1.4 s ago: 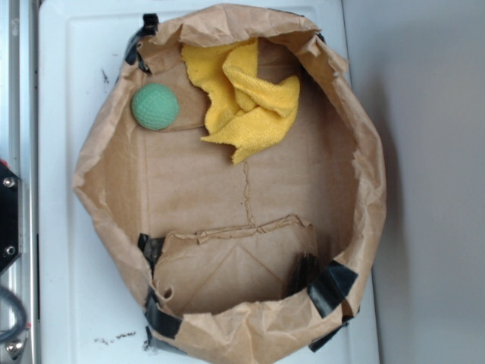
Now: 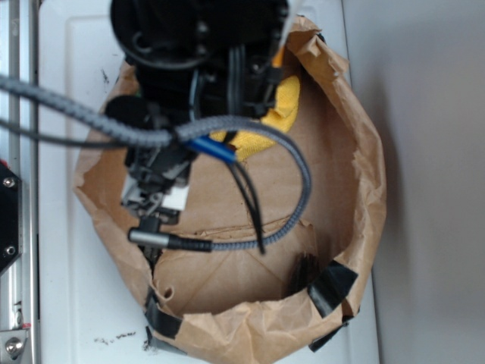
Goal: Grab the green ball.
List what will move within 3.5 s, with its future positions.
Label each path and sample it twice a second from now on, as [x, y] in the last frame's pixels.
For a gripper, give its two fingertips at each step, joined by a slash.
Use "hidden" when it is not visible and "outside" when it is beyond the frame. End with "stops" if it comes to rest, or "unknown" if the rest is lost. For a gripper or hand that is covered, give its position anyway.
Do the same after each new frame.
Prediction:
black robot gripper: [163, 80]/[246, 102] [182, 80]/[262, 102] [208, 76]/[277, 102] [162, 95]/[222, 122] [157, 93]/[214, 123] [153, 92]/[205, 124] [148, 91]/[197, 125] [126, 97]/[172, 122]

